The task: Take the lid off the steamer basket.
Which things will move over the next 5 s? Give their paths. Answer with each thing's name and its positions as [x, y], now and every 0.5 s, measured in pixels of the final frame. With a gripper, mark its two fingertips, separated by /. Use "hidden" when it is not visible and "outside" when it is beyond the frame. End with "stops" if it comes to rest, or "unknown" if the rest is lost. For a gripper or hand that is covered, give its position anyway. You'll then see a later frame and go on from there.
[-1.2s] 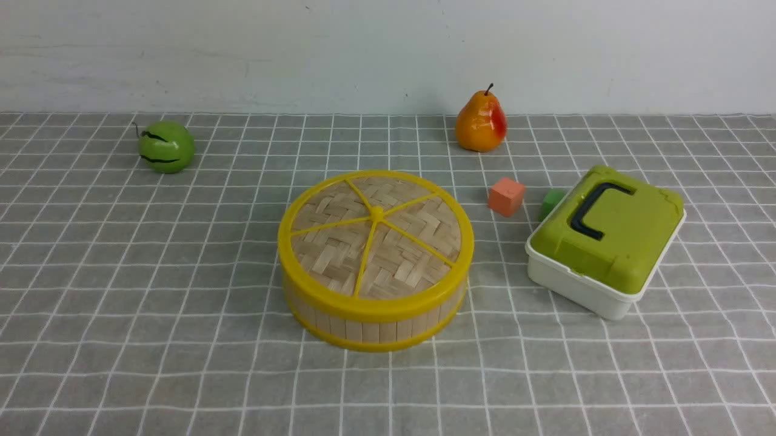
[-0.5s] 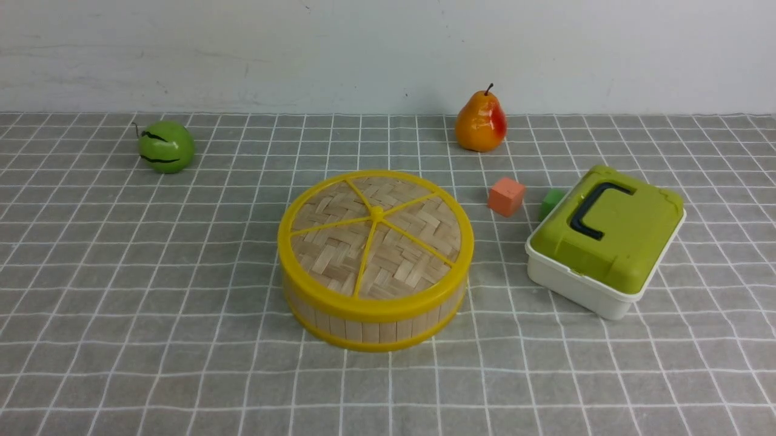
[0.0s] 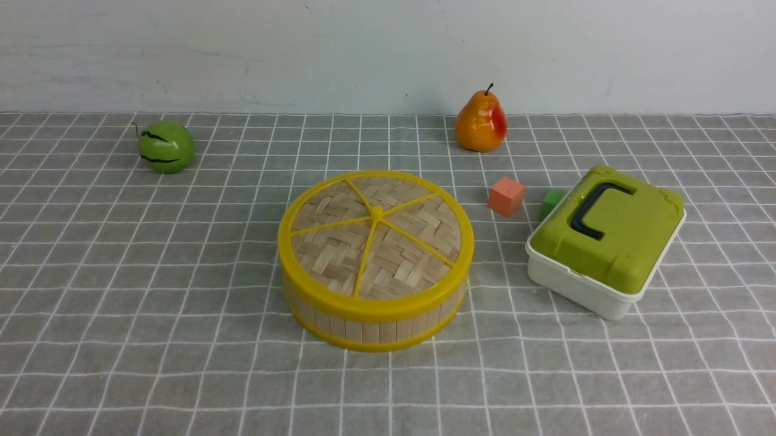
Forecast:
yellow-rimmed woven bamboo steamer lid: [376, 241] [376, 241] [376, 241] [376, 241] [376, 241] [376, 241] [376, 241] [376, 241] [357, 213] [249, 120] [112, 209]
robot's left gripper: outside outside outside outside [100, 56]/[100, 56] [346, 140]/[347, 140] [372, 196]/[401, 210] [365, 212]/[385, 222] [368, 206]/[378, 210] [215, 28]/[229, 31] [106, 198]/[120, 197]

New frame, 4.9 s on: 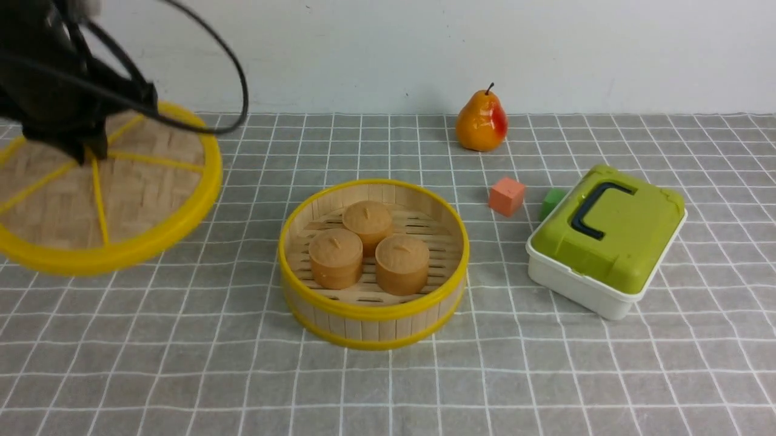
yellow-rimmed woven bamboo steamer lid: [98, 187] [154, 277] stops
robot's left gripper: [87, 147]/[101, 147] [142, 256]/[154, 254] [113, 179]/[147, 172] outside outside outside outside outside stops

